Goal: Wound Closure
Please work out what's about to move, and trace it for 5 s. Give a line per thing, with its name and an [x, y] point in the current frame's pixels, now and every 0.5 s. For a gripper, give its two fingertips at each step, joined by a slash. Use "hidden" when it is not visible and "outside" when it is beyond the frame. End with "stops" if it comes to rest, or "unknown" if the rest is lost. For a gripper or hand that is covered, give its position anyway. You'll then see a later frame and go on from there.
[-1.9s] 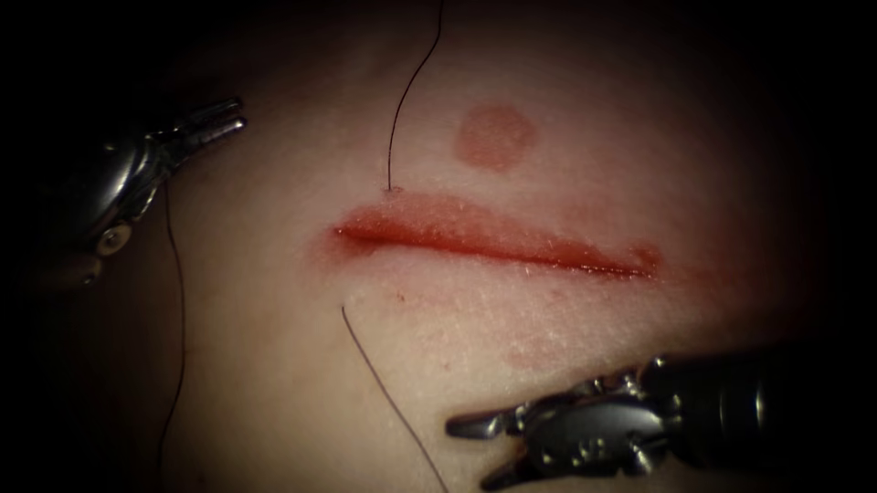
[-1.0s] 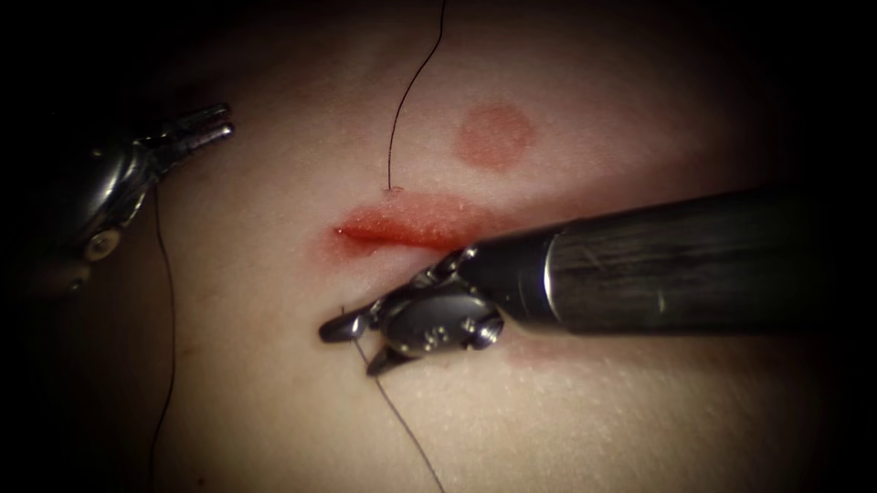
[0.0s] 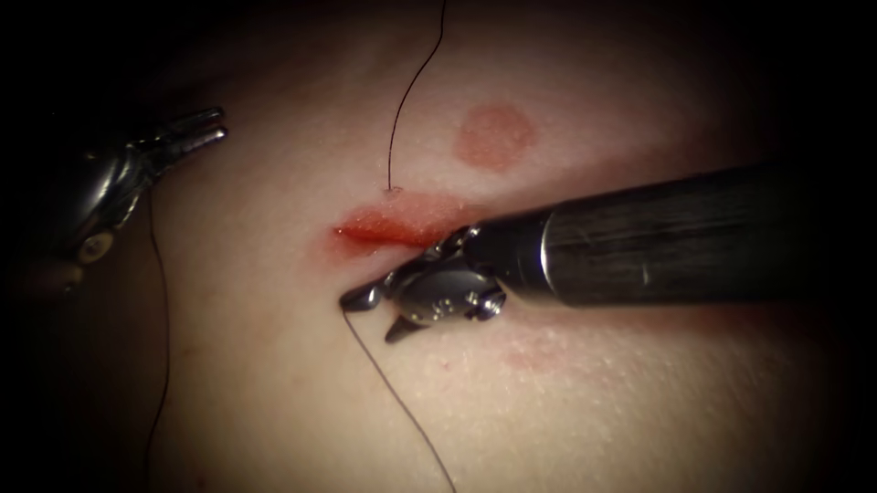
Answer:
black suture thread: [352, 329] [355, 329] [361, 329] [361, 328] [354, 335] [318, 345] [293, 359] [345, 381] stops
right gripper: [341, 301]/[386, 341] [338, 334]/[377, 363] [343, 350]/[355, 362] [359, 376]/[365, 385] [432, 482]/[438, 491] outside [497, 430]/[528, 491] outside [692, 364]/[695, 460] [406, 333]/[385, 409] [359, 333]/[338, 401]

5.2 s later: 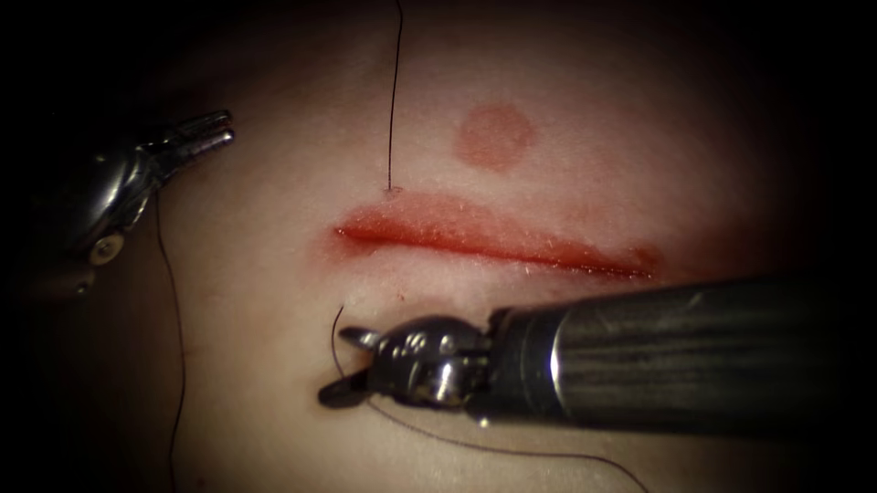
black suture thread: [345, 381] [345, 381] [345, 381] [356, 376] [364, 360] [370, 341] [326, 356] [323, 380] [338, 406] stops
right gripper: [340, 333]/[319, 397] [335, 332]/[312, 389] [342, 332]/[320, 388] [336, 352]/[331, 369] outside outside [422, 351]/[392, 419] [498, 386]/[481, 444] [625, 444]/[628, 485] [691, 321]/[713, 454] [561, 288]/[593, 415]

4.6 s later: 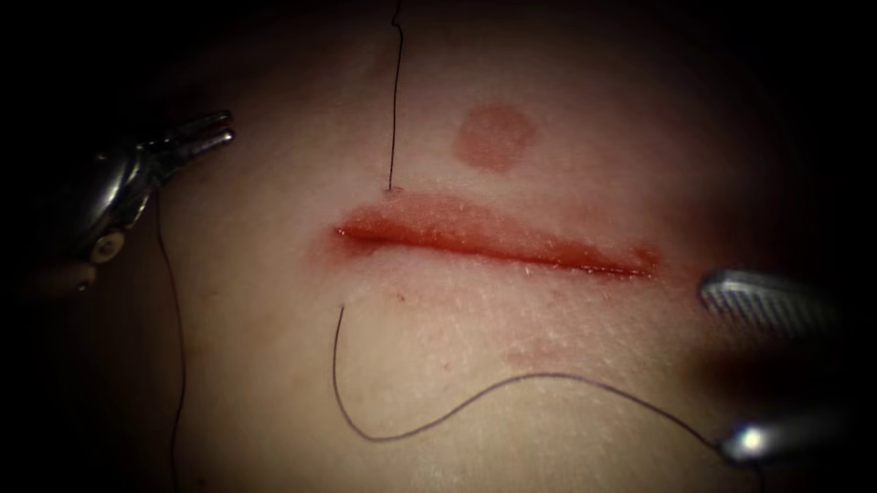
black suture thread: [341, 408] [341, 406] [341, 404] [341, 403] [341, 403] [348, 401] [352, 402] [336, 395] [361, 341] [366, 335] [371, 326]
right gripper: [702, 288]/[726, 444] [526, 288]/[560, 408] [351, 288]/[393, 373] [278, 298]/[333, 352] [284, 314]/[344, 352] [308, 333]/[354, 358] [329, 349]/[354, 360] [352, 371]/[359, 375] [419, 461]/[423, 468] outside outside

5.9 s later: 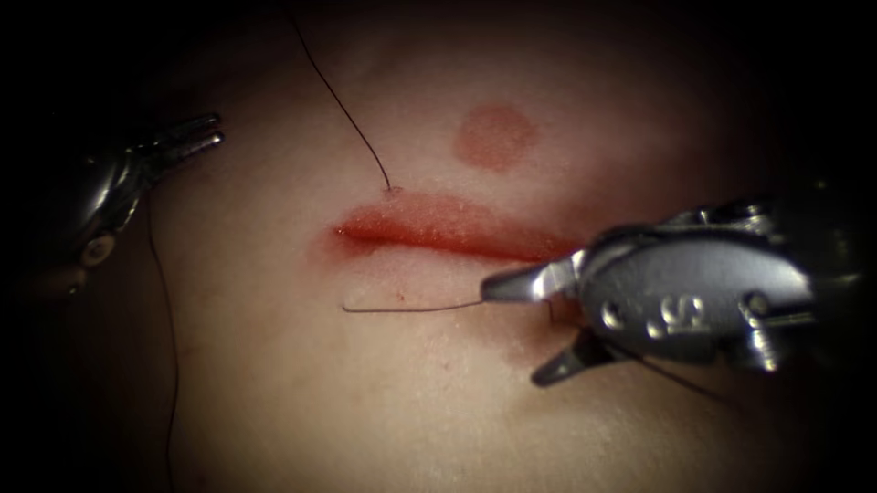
right gripper: [481, 289]/[533, 379] [560, 372]/[618, 455] [732, 335]/[782, 425] [743, 222]/[749, 324] [687, 163]/[656, 278] [512, 220]/[481, 333] [328, 264]/[315, 355] [338, 253]/[332, 326] [370, 288]/[369, 349] [381, 286]/[380, 341] [382, 279]/[377, 322]

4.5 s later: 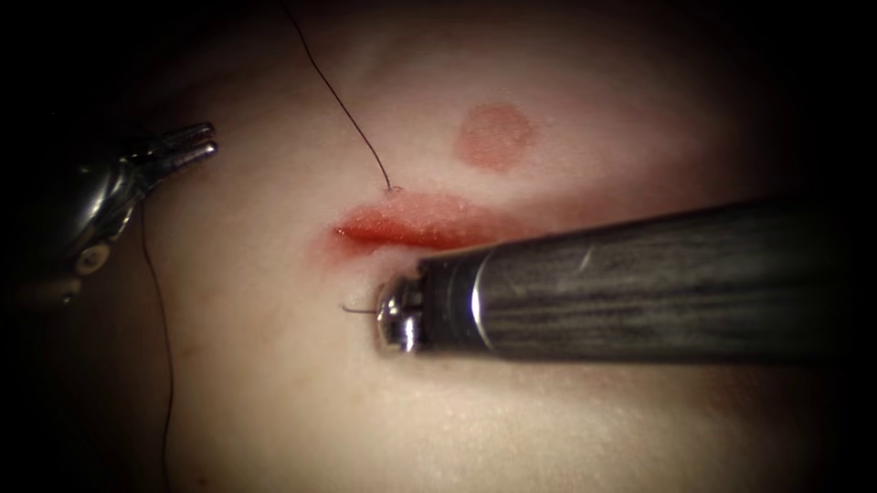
black suture thread: [392, 314] [392, 314] [392, 314] [392, 314] [393, 315] [394, 316] [392, 323] [385, 339] [384, 341] [375, 341] [356, 345]
right gripper: [381, 286]/[380, 341] [382, 279]/[377, 322] [374, 277]/[368, 329] [366, 275]/[359, 336] [363, 281]/[358, 335] [360, 287]/[357, 334] [382, 318]/[381, 353] [443, 387]/[443, 400] [523, 464]/[525, 472] outside outside

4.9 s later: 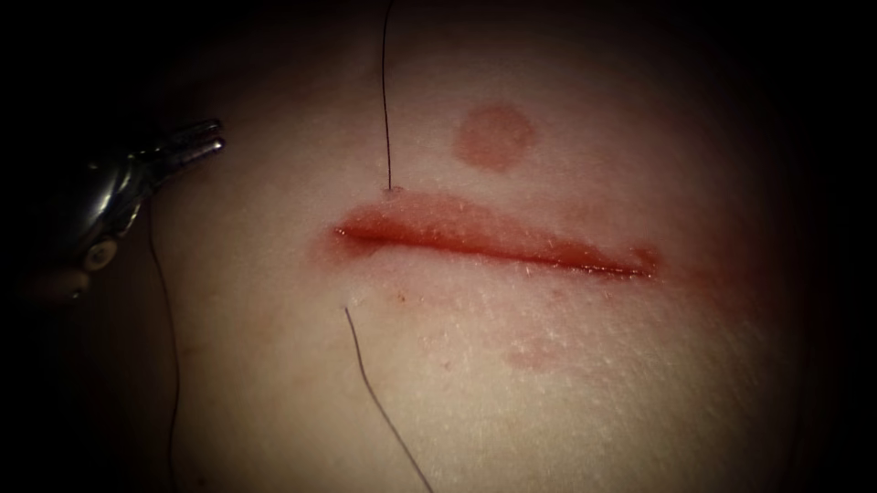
black suture thread: [356, 345] [354, 345] [354, 345] [354, 345] [354, 345] [354, 345] [359, 345] [364, 344] [372, 348] [376, 354] [351, 359]
right gripper: outside [614, 389]/[593, 481] [473, 311]/[443, 393] [391, 280]/[356, 348] [355, 313]/[324, 372] [364, 329]/[332, 379] [362, 332]/[342, 364] [360, 336]/[353, 350] [379, 342]/[371, 359] [417, 351]/[392, 395] [441, 259]/[408, 319]

